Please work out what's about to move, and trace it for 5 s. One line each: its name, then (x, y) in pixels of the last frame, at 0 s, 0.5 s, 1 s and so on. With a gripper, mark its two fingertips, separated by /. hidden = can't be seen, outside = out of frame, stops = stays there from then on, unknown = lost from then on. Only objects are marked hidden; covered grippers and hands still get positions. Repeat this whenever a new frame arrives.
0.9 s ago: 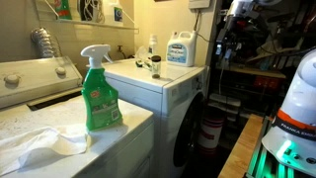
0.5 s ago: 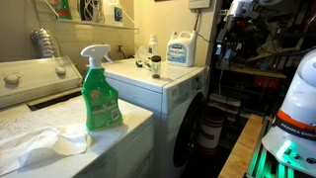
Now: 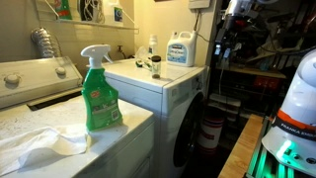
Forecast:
gripper: (225, 58)/(217, 56) (212, 48)/(206, 50) (190, 39)/(186, 47) (180, 39)/(177, 48) (179, 39)/(176, 48) (171, 46)/(168, 56) (164, 50)/(161, 61) (160, 53)/(157, 63) (159, 53)/(155, 63) (158, 54)/(155, 62) (157, 56)/(155, 62)

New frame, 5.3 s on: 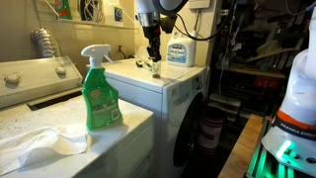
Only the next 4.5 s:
black jar lid: (156, 58) (161, 48) (169, 42) (174, 49) (174, 60) (175, 67) stops
gripper: (158, 56)/(155, 61) (162, 46)/(160, 50) (173, 41)/(169, 43) (177, 50)/(171, 51) (177, 61)/(171, 62) (178, 68)/(172, 68) (180, 68)/(173, 68) (180, 60)/(169, 61) (182, 41)/(173, 44) (186, 27)/(180, 29)

